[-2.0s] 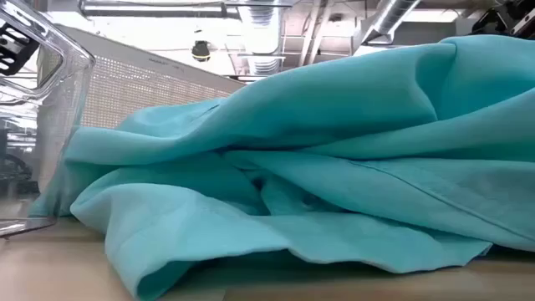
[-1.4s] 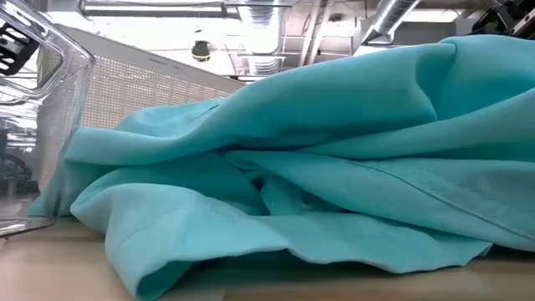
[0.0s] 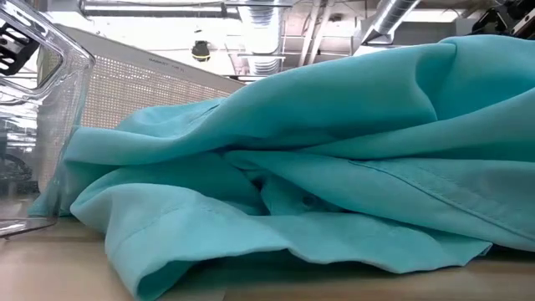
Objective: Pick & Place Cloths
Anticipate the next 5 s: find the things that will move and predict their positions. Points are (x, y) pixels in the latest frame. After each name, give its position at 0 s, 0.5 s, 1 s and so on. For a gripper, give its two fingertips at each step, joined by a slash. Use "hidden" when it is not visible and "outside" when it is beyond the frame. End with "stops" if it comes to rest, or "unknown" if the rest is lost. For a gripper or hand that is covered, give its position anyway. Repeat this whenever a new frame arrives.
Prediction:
robot's right gripper: (423, 57)/(422, 59) (423, 57)/(422, 59) (423, 57)/(422, 59) (430, 16)/(428, 19) outside outside outside outside outside outside outside

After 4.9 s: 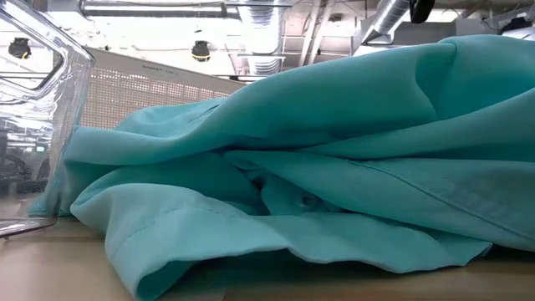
turquoise garment: (309, 163) (309, 163) (309, 163) (309, 163) (309, 163) (309, 163) (309, 163) (309, 163) (309, 163) (276, 127) (240, 96)
robot's left gripper: outside outside (292, 26)/outside outside outside (284, 47)/(285, 20) (260, 92)/(260, 79) (261, 110)/(264, 101) (261, 126)/(261, 125) outside outside
robot's right gripper: outside outside outside/(382, 21) (392, 73)/(385, 82) (375, 50)/(369, 65) (370, 36)/(366, 55) (370, 38)/(366, 57) (365, 51)/(363, 69) (364, 51)/(363, 69) outside/(335, 13) outside

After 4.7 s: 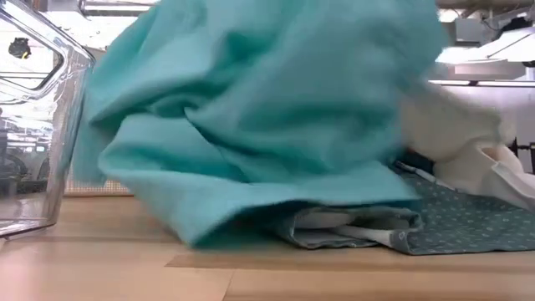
turquoise garment: (259, 109) (230, 90) (205, 71) (200, 61) (250, 50) (339, 22) (394, 28) (489, 43) (530, 67) (529, 53) (515, 45)

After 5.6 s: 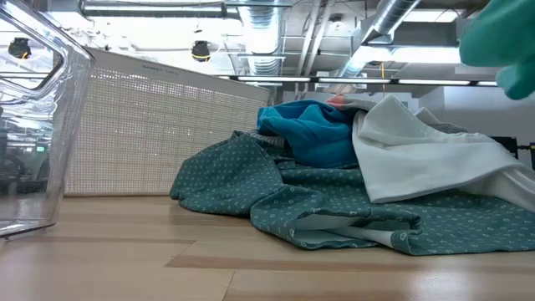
turquoise garment: (506, 43) (517, 40) (516, 39) (507, 46) (504, 46) (504, 46) hidden hidden hidden hidden hidden

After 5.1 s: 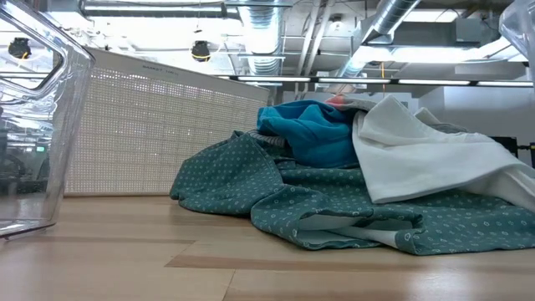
grey and pink sock: (385, 114) (385, 114) (385, 114) (385, 114) (385, 114) (385, 114) (385, 114) (375, 94) (363, 70) (323, 44) (281, 21)
robot's right gripper: outside outside outside outside outside outside (349, 58)/(346, 72) (355, 120)/(355, 123) (334, 39)/(335, 39) outside outside

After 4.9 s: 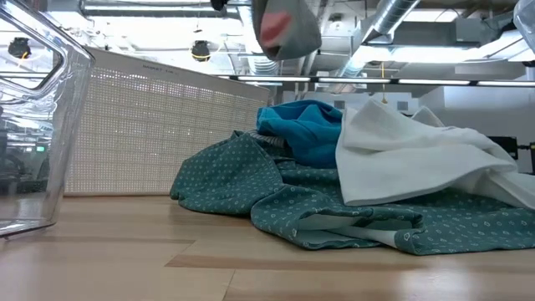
grey and pink sock: (284, 23) (274, 15) (274, 12) hidden hidden hidden hidden hidden hidden hidden hidden
blue cloth: (313, 132) (313, 132) (313, 132) (313, 132) (313, 132) (313, 132) (313, 132) (313, 133) (313, 134) (315, 121) (333, 46)
robot's right gripper: outside outside outside outside outside outside outside outside/(334, 12) (320, 95)/(322, 102) (320, 131)/(320, 131) outside

